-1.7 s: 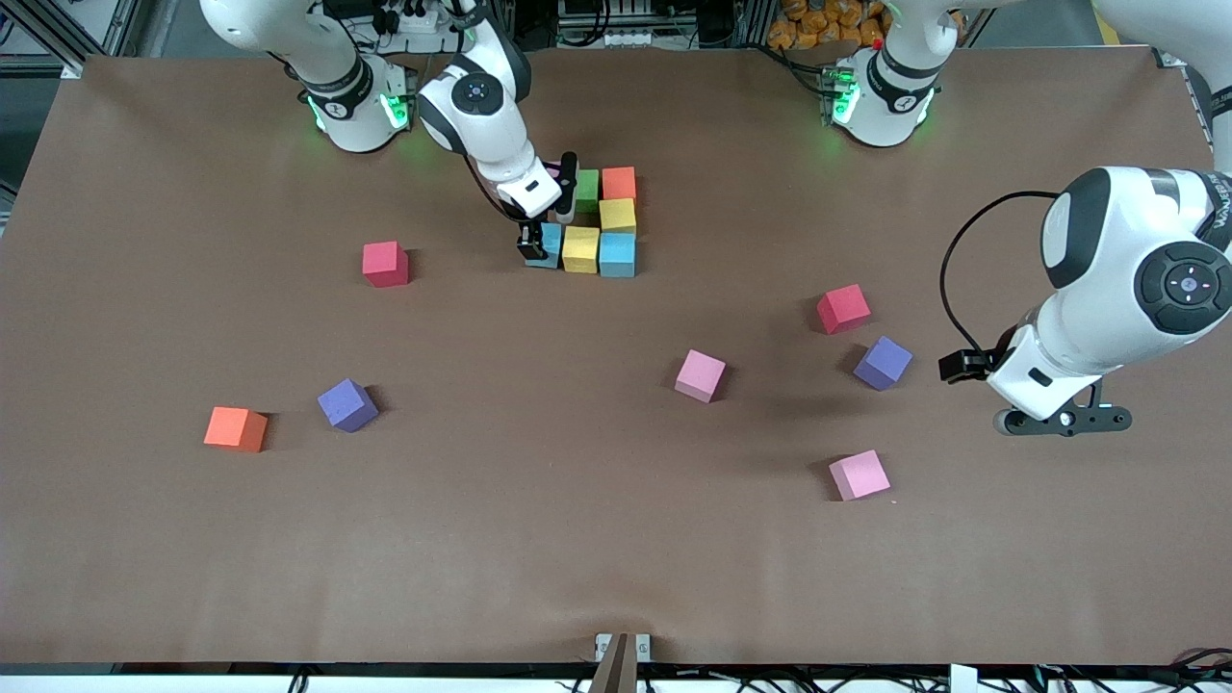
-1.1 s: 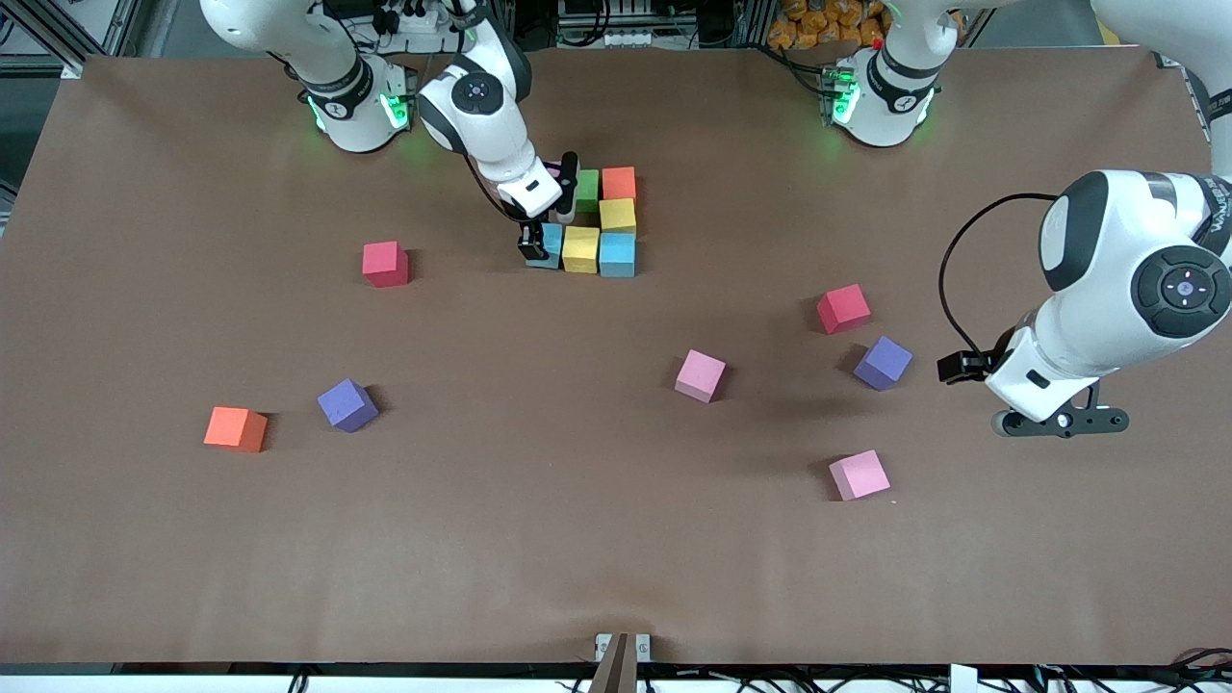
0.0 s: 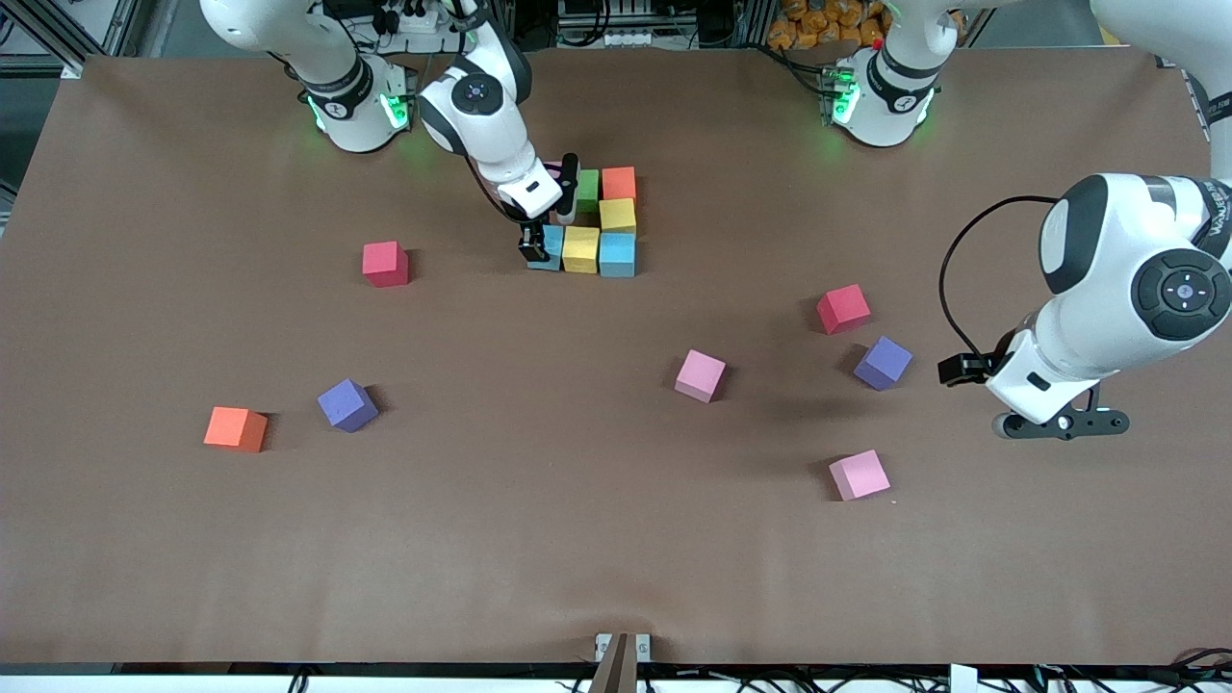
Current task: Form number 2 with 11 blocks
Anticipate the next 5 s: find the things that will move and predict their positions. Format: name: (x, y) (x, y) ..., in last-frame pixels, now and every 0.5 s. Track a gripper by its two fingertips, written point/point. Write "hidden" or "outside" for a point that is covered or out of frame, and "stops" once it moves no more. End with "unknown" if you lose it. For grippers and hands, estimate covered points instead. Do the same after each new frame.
robot's left gripper: (952, 381)/(1020, 377) (952, 381)/(1020, 377) (952, 382)/(1020, 377) (951, 382)/(1019, 378) (951, 382)/(1019, 378) (951, 382)/(1018, 378) (949, 382)/(1016, 378) (945, 384)/(1011, 380) (942, 385)/(1009, 381) (939, 385)/(1005, 382) (909, 385)/(972, 382)
robot's right gripper: (545, 260)/(548, 236) (546, 261)/(549, 237) (546, 262)/(550, 236) (547, 264)/(551, 236) (546, 267)/(551, 230) (547, 268)/(553, 229) (541, 254)/(547, 213) (488, 272)/(504, 228) (389, 341)/(431, 304) (316, 390)/(365, 361) (313, 402)/(361, 375)

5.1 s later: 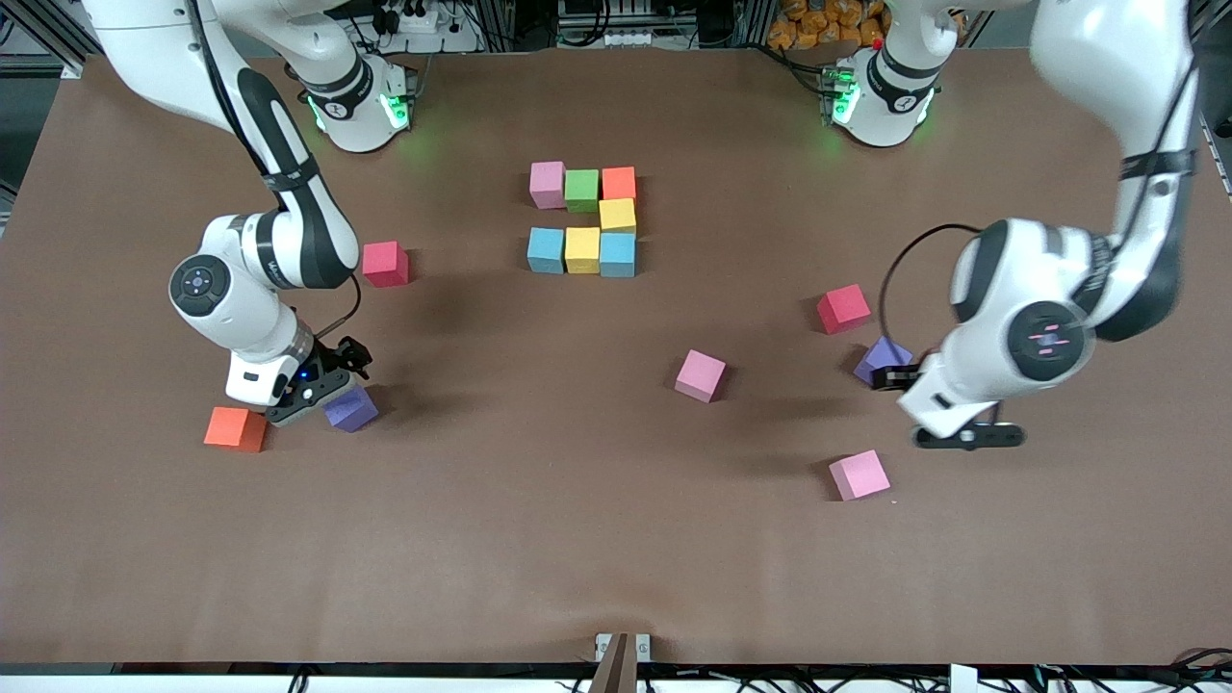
purple block: (346, 404) (346, 404) (348, 405) (350, 406) (353, 407) (356, 410) (377, 405) (464, 355) (517, 307) hidden hidden
robot's left gripper: (885, 386)/(946, 383) (854, 415)/(911, 404) (867, 441)/(921, 425) (867, 444)/(921, 427) (872, 445)/(927, 428) (886, 451)/(940, 433) (892, 454)/(947, 435) (890, 454)/(945, 436) stops
robot's right gripper: (314, 403)/(362, 376) (308, 406)/(356, 379) (311, 413)/(358, 386) (315, 415)/(361, 388) (328, 414)/(368, 392) (338, 419)/(366, 403) (355, 413)/(386, 402) (458, 347)/(490, 344) (503, 304)/(534, 303) (518, 294)/(548, 294) (531, 287)/(560, 287)

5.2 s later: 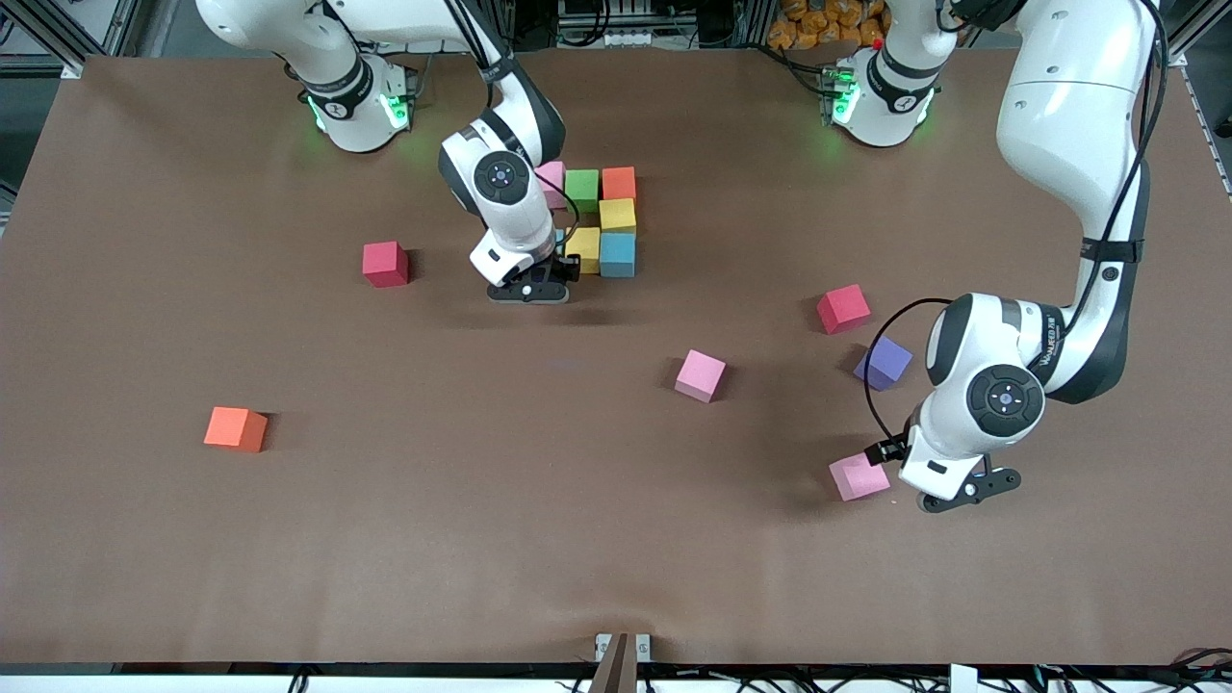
robot's right gripper: (533, 285)/(562, 284) (534, 283)/(563, 282) (532, 284)/(561, 283) (529, 285)/(558, 285) (529, 286)/(558, 286) (519, 284)/(565, 284) (516, 287)/(564, 287) (478, 292)/(528, 295) (328, 367)/(379, 377) (210, 409)/(266, 406) (187, 419)/(241, 415)

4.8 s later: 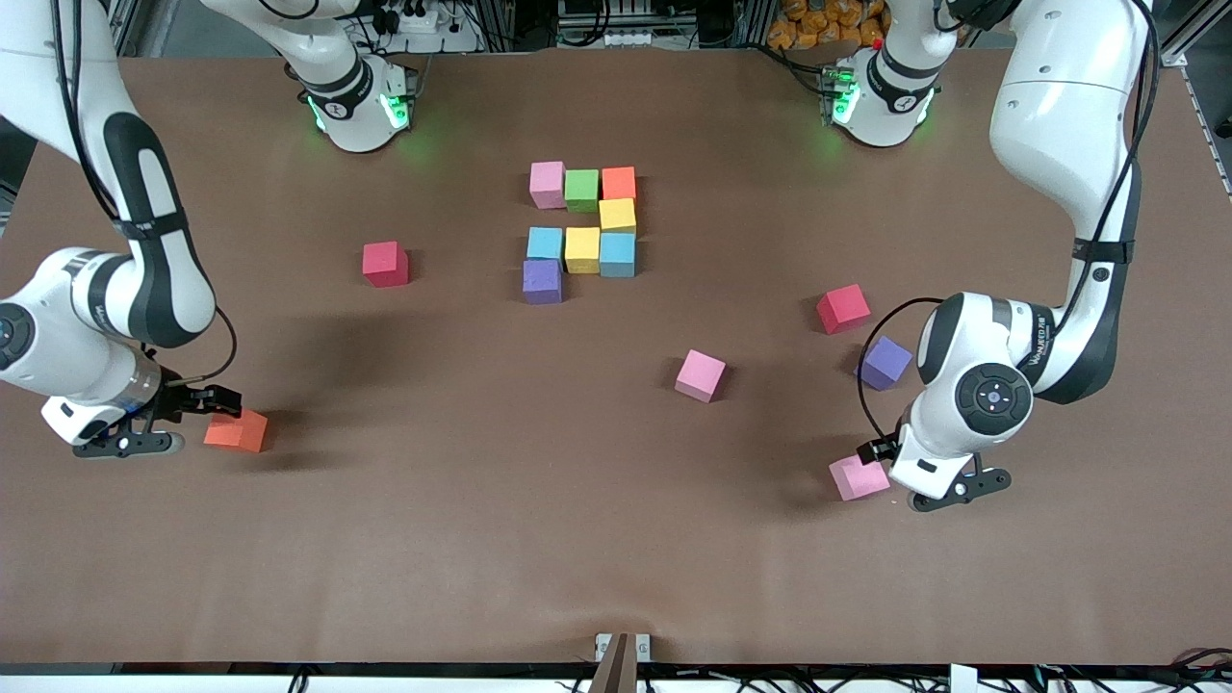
orange block: (235, 429) (235, 429) (235, 429) (235, 429) (235, 429) (236, 429) (235, 435) (257, 435) (362, 400) (450, 368) (501, 342)
robot's left gripper: (876, 456)/(930, 439) (875, 456)/(930, 439) (875, 456)/(930, 439) (876, 456)/(930, 439) (876, 456)/(930, 439) (876, 456)/(930, 439) (876, 456)/(930, 439) (876, 457)/(930, 439) (876, 457)/(930, 439) (855, 473)/(906, 453) (840, 485)/(890, 467)
robot's right gripper: (181, 417)/(236, 413) (198, 423)/(251, 419) (187, 423)/(240, 420) (190, 431)/(241, 429) (202, 432)/(252, 431) (212, 432)/(258, 431) (223, 434)/(253, 434) (223, 445)/(254, 443) (331, 408)/(363, 408) (446, 362)/(476, 362) (504, 334)/(534, 330)

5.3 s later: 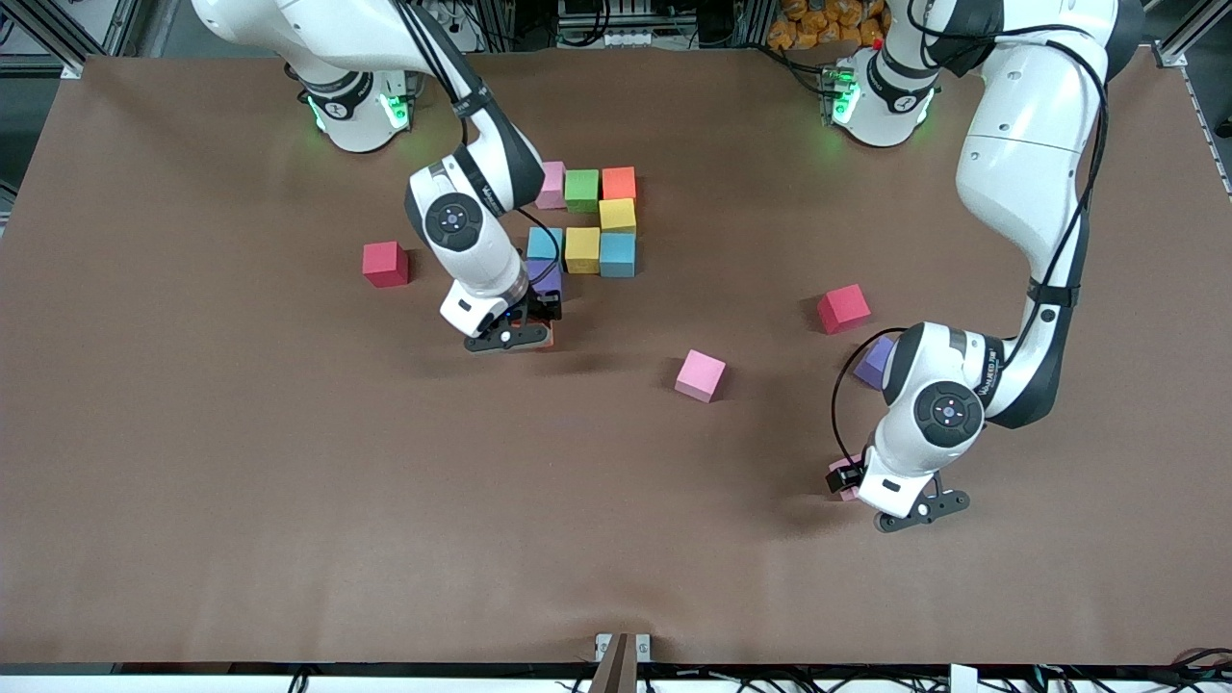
pink block: (859, 475) (859, 475) (859, 475) (859, 475) (862, 477) (864, 477) (846, 461) (824, 440) (763, 413) (692, 380) (636, 337)
robot's left gripper: (844, 487)/(895, 470) (847, 485)/(897, 469) (844, 482)/(894, 468) (843, 480)/(893, 468) (850, 479)/(882, 472) (853, 480)/(885, 473) (840, 464)/(870, 454) (817, 446)/(845, 430) (760, 428)/(781, 403) (687, 385)/(698, 355) (630, 343)/(636, 314)
robot's right gripper: (518, 330)/(547, 325) (530, 324)/(558, 319) (532, 318)/(559, 314) (532, 316)/(560, 312) (522, 316)/(567, 310) (518, 320)/(566, 314) (503, 325)/(553, 320) (414, 352)/(467, 348) (282, 351)/(340, 354) (219, 328)/(282, 334) (136, 315)/(203, 320)

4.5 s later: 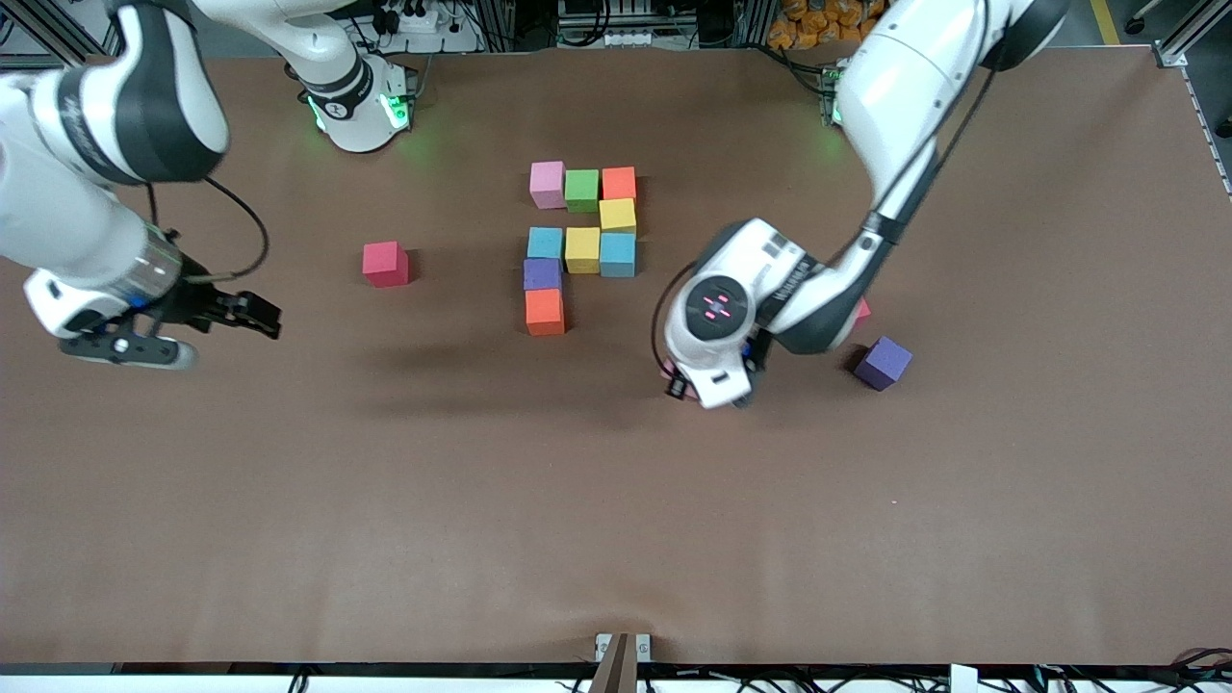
pink block: (685, 377) (632, 334) (606, 321) (599, 318) (592, 316) (587, 316) (585, 320) (583, 323) stops
robot's left gripper: (680, 379)/(692, 350) (625, 340)/(631, 311) (608, 331)/(608, 303) (599, 326)/(597, 298) (593, 329)/(592, 301) (585, 329)/(584, 301) (584, 333)/(583, 305) (582, 336)/(581, 310) (580, 337)/(580, 310) (580, 343)/(579, 301) (576, 345)/(577, 300)
robot's right gripper: (212, 327)/(276, 333) (127, 315)/(195, 321) (89, 321)/(162, 328) (98, 329)/(172, 336) (101, 334)/(174, 341) stops

